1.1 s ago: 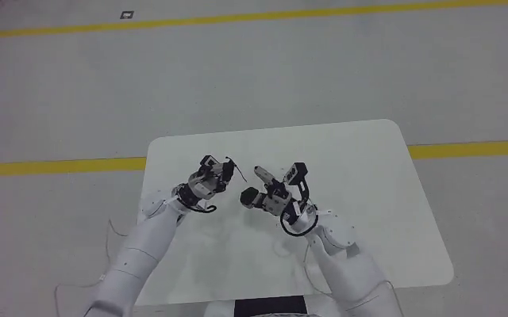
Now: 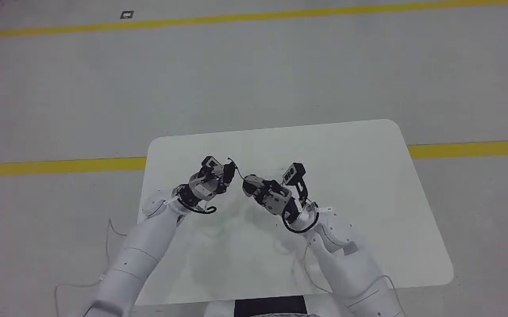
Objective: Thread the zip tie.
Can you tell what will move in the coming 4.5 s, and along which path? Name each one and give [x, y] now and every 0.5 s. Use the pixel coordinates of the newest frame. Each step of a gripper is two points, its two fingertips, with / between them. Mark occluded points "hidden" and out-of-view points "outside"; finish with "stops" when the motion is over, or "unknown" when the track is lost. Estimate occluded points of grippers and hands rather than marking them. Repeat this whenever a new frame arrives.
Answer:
right gripper: [245, 178]/[244, 181] [248, 177]/[246, 180] [253, 176]/[251, 179] [256, 176]/[255, 179] [257, 176]/[256, 179] [258, 176]/[256, 179] stops

